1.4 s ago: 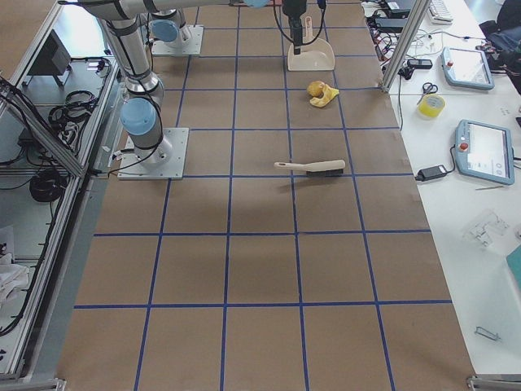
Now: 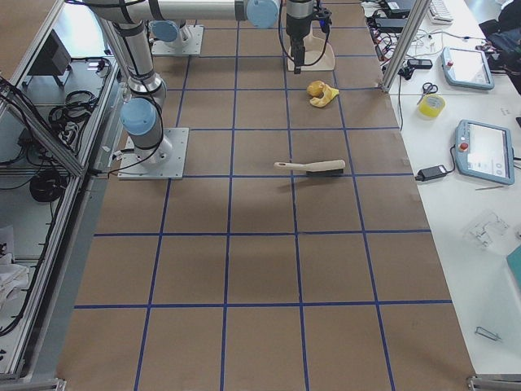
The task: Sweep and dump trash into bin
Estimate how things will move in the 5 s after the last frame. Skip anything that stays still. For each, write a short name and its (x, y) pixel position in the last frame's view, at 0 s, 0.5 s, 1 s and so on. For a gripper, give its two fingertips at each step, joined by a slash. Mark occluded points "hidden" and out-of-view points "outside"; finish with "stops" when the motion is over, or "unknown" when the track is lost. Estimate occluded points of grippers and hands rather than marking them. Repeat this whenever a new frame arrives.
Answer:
beige hand brush with black bristles: (315, 168) (315, 168) (315, 168) (315, 168) (315, 168) (315, 168) (315, 166) (315, 164) (316, 146) (317, 126) (316, 113)
robot's left gripper: outside outside outside (316, 7)/(299, 6) (318, 17)/(302, 16) (316, 26)/(300, 24) (315, 30)/(300, 28) (311, 31)/(305, 30) stops
robot's right gripper: (295, 55)/(297, 71) (289, 100)/(295, 118) (291, 136)/(298, 155) (285, 155)/(291, 173) (281, 159)/(287, 177) (282, 161)/(286, 176) (284, 166)/(286, 173) (285, 165)/(287, 171) (288, 148)/(289, 153) (289, 119)/(290, 123) (285, 106)/(285, 109)

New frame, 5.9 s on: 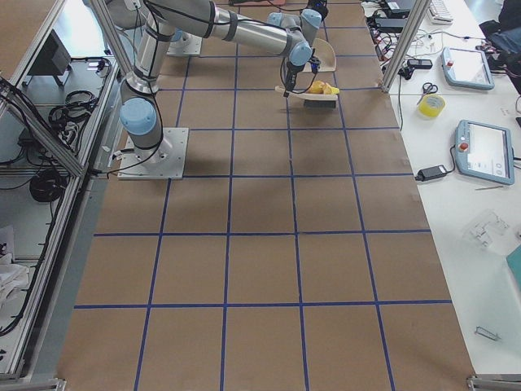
beige hand brush with black bristles: (312, 97) (311, 89) (310, 81) (308, 72) (303, 62) (304, 57) (307, 57) (311, 61) (315, 68) stops
round orange-brown food piece: (316, 87) (310, 80) (305, 73) (301, 64) (299, 54) (298, 50) (299, 51) (301, 53) stops
golden curved bread piece: (326, 91) (323, 84) (320, 76) hidden hidden hidden hidden hidden (313, 59) stops
yellow sponge piece: (334, 91) (332, 82) (331, 73) (331, 67) (330, 63) (330, 64) (329, 71) (329, 74) (329, 76) (328, 71) (328, 65)
robot's right gripper: (285, 93)/(285, 97) (286, 88)/(286, 91) (286, 80)/(286, 84) (283, 69)/(282, 72) (279, 55)/(278, 59) (279, 49)/(278, 53) (282, 55)/(282, 58) (281, 58)/(281, 61) (293, 69)/(294, 72) (302, 76)/(303, 80) (298, 73)/(299, 77)

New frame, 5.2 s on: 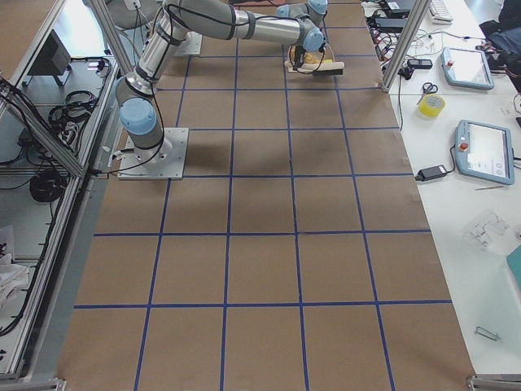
beige hand brush with black bristles: (319, 68) (319, 55) (319, 50) (320, 48) (327, 57) (333, 91) (334, 136) (328, 147) (321, 158) (317, 164) (316, 165)
beige dustpan: (312, 54) (311, 53) (311, 53) (311, 54) (314, 51) (309, 31) (300, 6) hidden hidden hidden hidden
round orange-brown food piece: (298, 55) (296, 55) (296, 55) (296, 55) (298, 53) (294, 33) (286, 7) hidden hidden hidden hidden
golden curved bread piece: (312, 58) (311, 59) (311, 59) (310, 59) (312, 57) (309, 38) (300, 11) hidden hidden hidden hidden
yellow sponge piece: (327, 63) (325, 62) (324, 62) (323, 63) (326, 60) (322, 38) (313, 13) hidden hidden hidden hidden
robot's left gripper: (310, 31)/(305, 30) (310, 31)/(304, 31) (310, 31)/(304, 31) (310, 32)/(304, 31) (312, 29)/(306, 29) (310, 17)/(304, 16) outside outside outside outside outside
robot's right gripper: (295, 66)/(295, 70) (290, 48)/(289, 52) (290, 41)/(289, 46) (290, 33)/(288, 38) (300, 52)/(299, 56) (307, 87)/(307, 91) (304, 130)/(304, 135) (293, 159)/(294, 164) (288, 161)/(289, 166) (286, 162)/(287, 167) (285, 163)/(285, 169)

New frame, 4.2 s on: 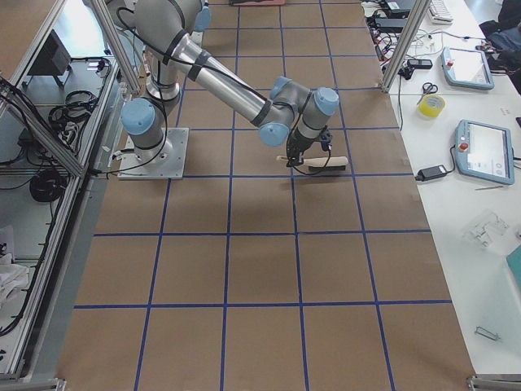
beige dustpan: hidden hidden hidden hidden hidden hidden hidden hidden hidden (309, 10) (314, 26)
robot's left gripper: outside outside outside outside outside outside outside outside outside outside (320, 8)/(314, 8)
robot's right gripper: (287, 161)/(288, 166) (286, 163)/(286, 168) (284, 163)/(285, 169) (282, 161)/(283, 171) (283, 158)/(284, 172) (296, 139)/(299, 157) (303, 98)/(305, 118) (305, 69)/(305, 88) (290, 44)/(289, 61) (283, 48)/(283, 64) (288, 47)/(289, 63)

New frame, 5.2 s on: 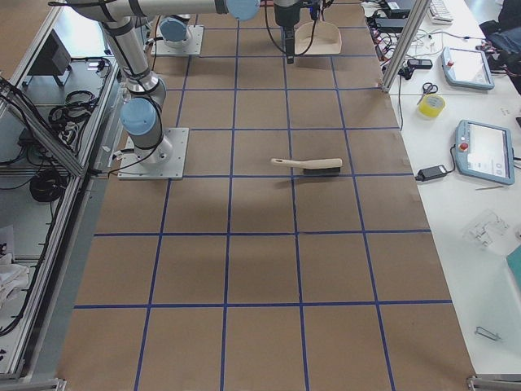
beige dustpan: (317, 37) (313, 47) stops
robot's left gripper: (321, 16)/(315, 16) (318, 25)/(312, 24) (317, 24)/(311, 24) (315, 25)/(310, 24) (315, 21)/(307, 20) (316, 17)/(306, 17) (311, 9)/(300, 9) outside outside outside outside

